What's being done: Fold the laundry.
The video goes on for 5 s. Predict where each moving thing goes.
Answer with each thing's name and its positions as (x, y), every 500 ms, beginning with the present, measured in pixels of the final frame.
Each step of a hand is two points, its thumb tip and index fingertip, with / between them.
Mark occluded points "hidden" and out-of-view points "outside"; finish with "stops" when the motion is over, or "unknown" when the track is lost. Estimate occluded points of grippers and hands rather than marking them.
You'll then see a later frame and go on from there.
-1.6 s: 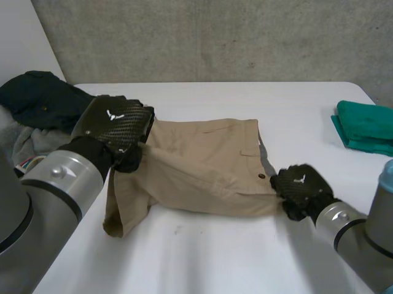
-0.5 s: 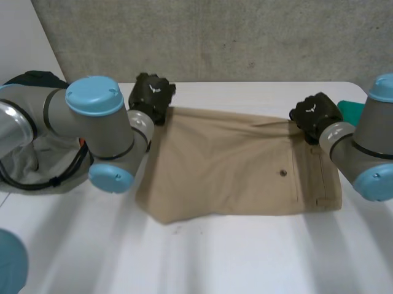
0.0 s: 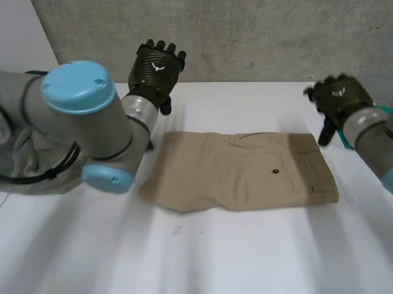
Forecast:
khaki shorts: (241, 171) (250, 177) (256, 181) (244, 185) (235, 189) (233, 189) (229, 176) (247, 153) (294, 141) (341, 128) (370, 121)
left robot hand: (166, 113)/(183, 53) (169, 140)/(186, 77) (175, 165)/(193, 102) (194, 182)/(210, 125) (207, 187)/(222, 136) (212, 159)/(243, 99) (232, 150)/(283, 84) (226, 133)/(273, 70) (209, 95)/(247, 43) (193, 58)/(221, 16) (150, 52)/(168, 19)
right robot hand: (322, 143)/(305, 92) (326, 149)/(310, 113) (323, 157)/(307, 131) (295, 176)/(279, 138) (276, 188)/(258, 139) (274, 197)/(249, 146) (253, 199)/(232, 157) (252, 156)/(242, 130) outside outside outside

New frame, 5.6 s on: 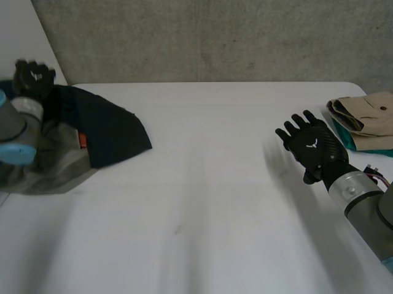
dark navy shorts: (76, 119) (147, 107) (184, 183) (184, 183) (184, 183) (206, 178) (243, 171) (244, 134) (245, 97) (246, 83) (240, 144)
left robot hand: (49, 101)/(53, 75) (157, 52)/(167, 28) (183, 130)/(206, 61) (124, 156)/(143, 106) (86, 160)/(96, 103) (95, 162)/(106, 102) (136, 164)/(153, 101) (134, 108)/(147, 66) (132, 52)/(141, 31) (130, 21)/(138, 0) (146, 130)/(161, 93)
right robot hand: (307, 181)/(277, 131) (321, 168)/(295, 115) (321, 167)/(294, 111) (248, 193)/(232, 138) (178, 202)/(169, 168) (215, 188)/(208, 165) (322, 160)/(314, 140) (329, 107)/(318, 91) (335, 53)/(322, 43) (329, 28)/(310, 7) (305, 104)/(288, 79)

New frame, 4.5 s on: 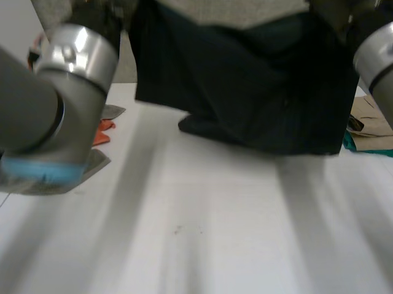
dark navy shorts: (246, 83) (240, 144) (236, 183) (237, 187) (238, 187) (242, 184) (246, 161) (249, 95) (247, 67) (226, 150) (231, 184)
left robot hand: (130, 21)/(138, 0) (146, 130)/(161, 93) (157, 195)/(173, 154) (166, 219)/(177, 184) (174, 252)/(184, 221) (176, 231)/(185, 207) (162, 164)/(170, 141) (130, 107)/(139, 86) outside (154, 187)/(164, 167) (190, 171)/(206, 147)
right robot hand: (329, 28)/(310, 7) (305, 104)/(288, 79) (290, 157)/(273, 129) (288, 170)/(272, 141) (298, 174)/(280, 145) (309, 175)/(291, 148) (313, 149)/(296, 128) (329, 116)/(306, 92) outside (294, 176)/(281, 159) (297, 208)/(284, 189)

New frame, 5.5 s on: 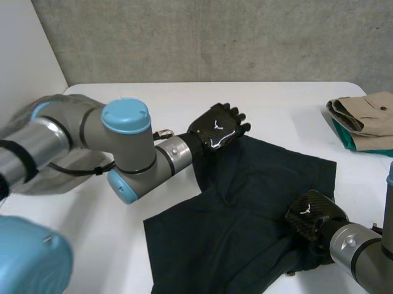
dark navy shorts: (236, 217) (238, 211) (230, 207) (229, 205) (228, 203) (228, 201) (223, 199) (206, 62) (200, 123) (222, 198) (222, 209)
left robot hand: (226, 156)/(249, 127) (203, 150)/(211, 135) (161, 171)/(168, 154) (171, 224)/(181, 200) (181, 276)/(195, 246) (160, 220)/(176, 184) (156, 169)/(169, 139) (126, 32)/(135, 27) (139, 145)/(150, 125) (159, 252)/(175, 222) (157, 241)/(171, 214)
right robot hand: (301, 240)/(287, 219) (302, 235)/(287, 213) (292, 228)/(278, 207) (293, 215)/(279, 194) (294, 202)/(280, 180) (325, 185)/(307, 161) (317, 177)/(300, 157) (304, 43)/(291, 32) (271, 141)/(259, 127) (288, 236)/(276, 217) (290, 242)/(277, 222)

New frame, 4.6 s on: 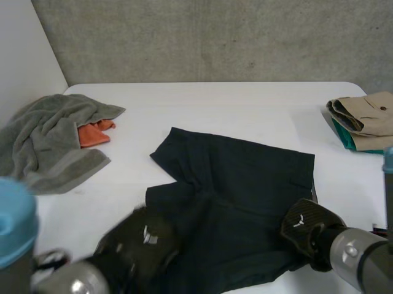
dark navy shorts: (227, 211) (221, 208) (214, 205) (212, 203) (212, 202) (214, 198) (226, 221) (224, 168) (226, 175) (233, 181) (238, 186)
left robot hand: (163, 270)/(179, 239) (155, 233)/(169, 208) (147, 197)/(158, 178) (140, 181)/(152, 138) (161, 287)/(171, 254) (163, 266)/(173, 246) (169, 276)/(183, 248) (175, 119)/(183, 103) (169, 143)/(185, 100) (162, 154)/(183, 98) (165, 157)/(188, 95)
right robot hand: (295, 251)/(282, 232) (289, 240)/(276, 220) (283, 229)/(270, 209) (281, 219)/(268, 198) (280, 207)/(266, 186) (289, 200)/(276, 179) (313, 236)/(301, 217) (284, 138)/(274, 121) (295, 191)/(285, 162) (261, 194)/(250, 166) (234, 182)/(221, 156)

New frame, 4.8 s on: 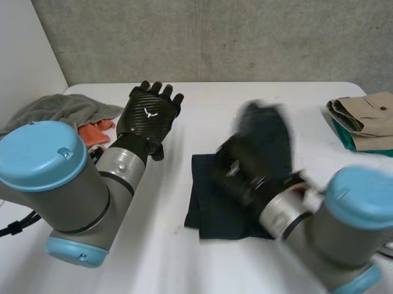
khaki shorts: (370, 121) (370, 121) (370, 121) (370, 121) (370, 121) (370, 121) (369, 124) (368, 129) stops
dark navy shorts: (239, 184) (236, 189) (233, 194) (230, 197) (230, 186) (268, 123) (367, 72) (373, 107) stops
gray towel: (49, 144) (49, 144) (49, 144) (49, 144) (49, 144) (49, 144) (49, 144) (49, 144) (49, 144) (59, 119) (127, 121)
left robot hand: (158, 158)/(181, 96) (175, 155)/(199, 93) (191, 152)/(217, 90) (211, 150)/(242, 86) (238, 149)/(288, 76) (239, 124)/(293, 44) (245, 112)/(297, 23) (213, 90)/(252, 28) (119, 73)/(137, 42) (60, 94)/(67, 71) (131, 96)/(144, 61)
right robot hand: (227, 181)/(216, 159) (245, 185)/(228, 151) (263, 189)/(241, 142) (273, 200)/(247, 142) (255, 212)/(235, 160) (292, 122)/(280, 96) (392, 61)/(381, 34) outside (335, 101)/(314, 50) (292, 173)/(262, 118) (307, 166)/(281, 109)

